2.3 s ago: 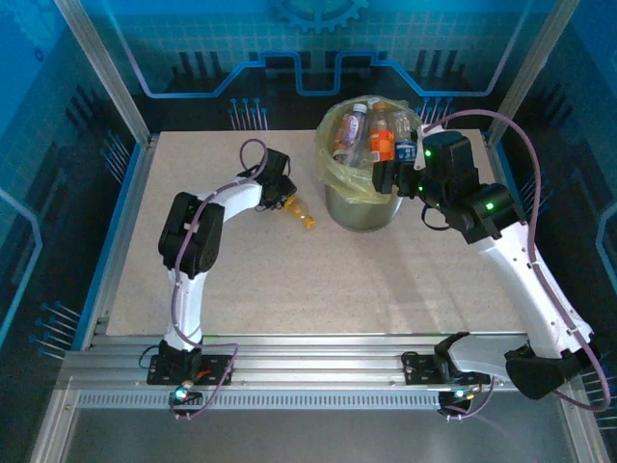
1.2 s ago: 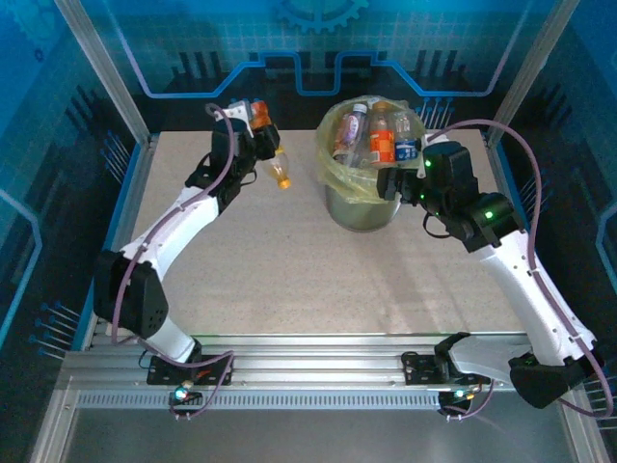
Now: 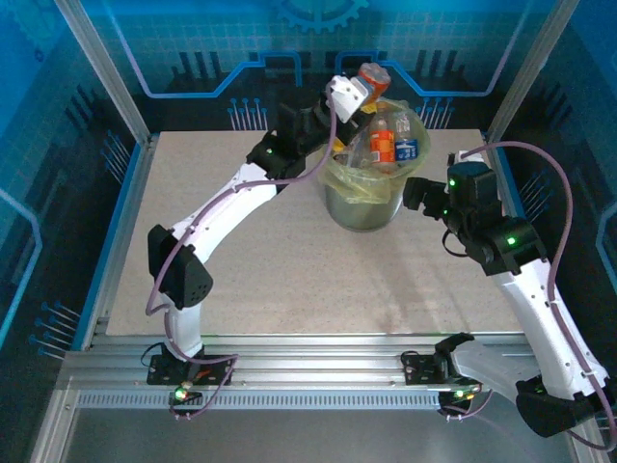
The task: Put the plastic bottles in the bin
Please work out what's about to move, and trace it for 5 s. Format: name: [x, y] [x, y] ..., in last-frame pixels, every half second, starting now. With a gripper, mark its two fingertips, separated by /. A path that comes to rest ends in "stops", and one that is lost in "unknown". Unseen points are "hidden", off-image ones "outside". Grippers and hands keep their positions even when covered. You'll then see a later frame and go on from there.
orange-label plastic bottle with yellow cap: [359, 107] [374, 132] [381, 150] [381, 152] [378, 146] [377, 142] [378, 146] [380, 151] [379, 154] stops
robot's left gripper: [360, 92]/[372, 104] [374, 120]/[385, 141] [375, 125]/[390, 162] [374, 124]/[390, 158] [365, 128]/[384, 160] [367, 130]/[377, 148] [377, 131]/[382, 152] [375, 130]/[380, 162] [369, 115]/[384, 151] [344, 103]/[368, 133] [333, 109]/[359, 137]
robot's right gripper: [416, 184]/[457, 192] [432, 179]/[474, 191] [420, 154]/[461, 164] [411, 142]/[431, 145] [404, 139]/[423, 142] [408, 150]/[429, 153] [412, 134]/[437, 138] [410, 134]/[427, 136] [408, 140]/[425, 142] [405, 137]/[427, 141] [398, 124]/[436, 128]

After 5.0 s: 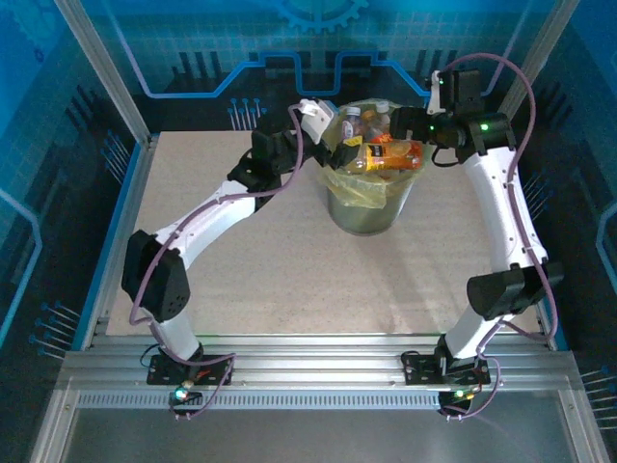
robot's left gripper: [332, 109]/[359, 137] [271, 113]/[310, 132] [200, 204]/[240, 206] [177, 230]/[214, 222] [180, 231]/[214, 223] [191, 223]/[225, 219] [196, 219]/[228, 217] [197, 217]/[229, 215] [197, 217]/[229, 215] [198, 217]/[230, 216] [204, 215]/[235, 215]
robot's right gripper: [398, 124]/[436, 128] [423, 177]/[465, 180] [423, 236]/[462, 236] [417, 241]/[454, 239] [413, 229]/[448, 225] [404, 223]/[437, 217] [397, 220]/[428, 213] [392, 222]/[422, 214] [398, 219]/[429, 213] stops

